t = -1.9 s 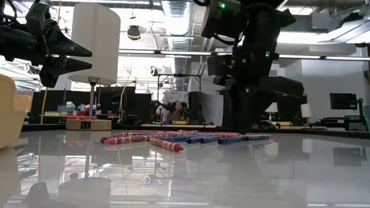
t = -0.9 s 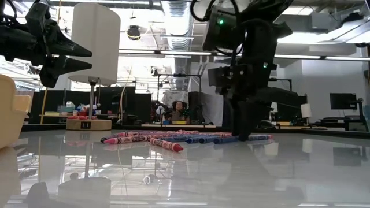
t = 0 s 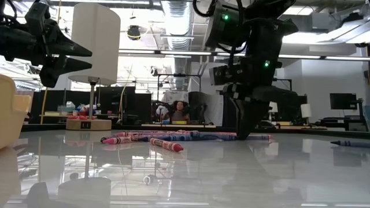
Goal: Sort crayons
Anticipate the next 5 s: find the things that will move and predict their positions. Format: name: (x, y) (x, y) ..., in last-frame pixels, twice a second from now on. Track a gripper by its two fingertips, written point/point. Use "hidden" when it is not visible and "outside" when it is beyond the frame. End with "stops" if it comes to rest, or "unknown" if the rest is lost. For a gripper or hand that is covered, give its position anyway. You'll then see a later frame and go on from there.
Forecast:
blue crayon: (245, 138) (274, 85) (346, 72) hidden hidden hidden hidden hidden hidden hidden hidden
blue crayon: hidden hidden (358, 150) (362, 150) (366, 150) stops
robot's right gripper: (240, 136)/(239, 136) (268, 85)/(267, 85) (351, 73)/(351, 73) outside outside outside outside outside (311, 64)/(311, 64) (315, 73)/(315, 73) (340, 108)/(340, 108)

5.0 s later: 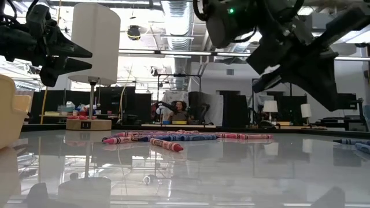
blue crayon: (368, 150) (368, 150) (368, 150) (368, 150) (368, 150) (367, 150) (357, 151) (319, 152) (282, 151) (259, 151) (249, 151)
robot's right gripper: (340, 108)/(340, 108) (346, 122)/(346, 122) (358, 140)/(358, 140) (359, 143)/(359, 143) (340, 143)/(340, 143) (366, 139)/(366, 139) (338, 145)/(338, 145) (288, 120)/(288, 120) (308, 110)/(308, 110) (338, 119)/(337, 120) (355, 142)/(349, 139)

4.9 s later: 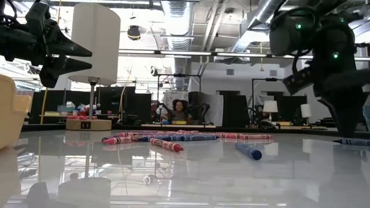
blue crayon: (357, 142) (357, 142) (343, 138) (327, 109) (325, 78) hidden hidden hidden hidden hidden hidden
robot's right gripper: (352, 138)/(347, 135) (358, 152)/(355, 150) (324, 135)/(324, 135) (301, 104)/(301, 104) (317, 58)/(317, 58) outside outside outside outside outside outside

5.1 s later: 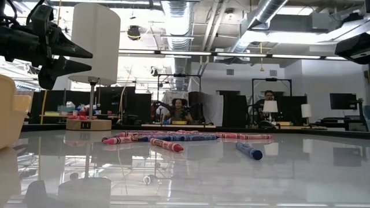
robot's right gripper: outside outside outside (213, 91)/(219, 95) (205, 113)/(212, 113) (165, 134)/(174, 135) (183, 128)/(190, 128) (277, 90)/(282, 88) (266, 95)/(274, 93) (261, 140)/(282, 134) (261, 145)/(288, 141)

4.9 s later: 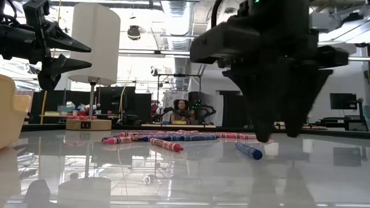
blue crayon: (249, 151) (249, 151) (249, 151) (247, 151) (249, 142) (285, 102) (331, 59) hidden hidden hidden hidden
robot's right gripper: (271, 142)/(295, 136) (241, 145)/(270, 143) (235, 153)/(262, 150) (243, 165)/(257, 163) (249, 159)/(249, 159) (270, 109)/(270, 109) outside outside outside outside outside

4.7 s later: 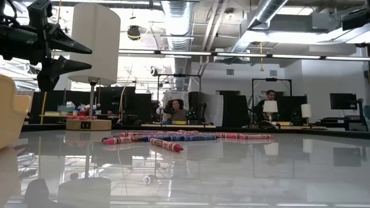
robot's right gripper: outside outside outside outside outside outside outside outside (364, 72)/(352, 71) (251, 78)/(250, 79) (222, 45)/(221, 47)

